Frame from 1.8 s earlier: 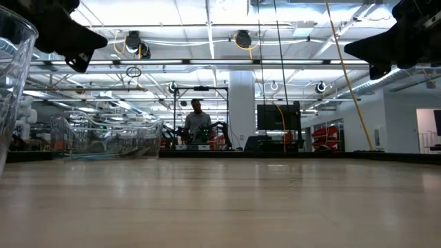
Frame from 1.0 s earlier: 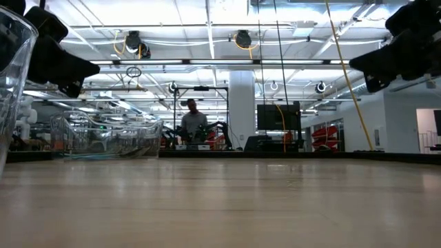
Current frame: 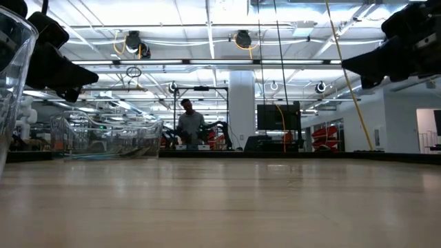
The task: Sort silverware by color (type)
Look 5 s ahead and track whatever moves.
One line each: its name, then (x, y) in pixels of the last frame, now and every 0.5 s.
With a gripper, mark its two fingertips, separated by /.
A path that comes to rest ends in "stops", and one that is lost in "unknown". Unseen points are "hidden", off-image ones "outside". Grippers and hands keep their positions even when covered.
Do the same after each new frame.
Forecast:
robot's left gripper: (97, 80)/(97, 80) (93, 63)/(93, 63) (88, 44)/(88, 44) (99, 53)/(99, 53) (99, 56)/(99, 55) (104, 59)/(104, 59) stops

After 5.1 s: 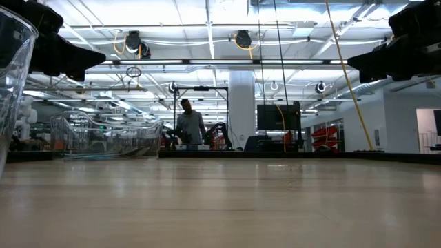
robot's right gripper: (352, 79)/(352, 79) (348, 75)/(348, 75) (346, 70)/(346, 70) stops

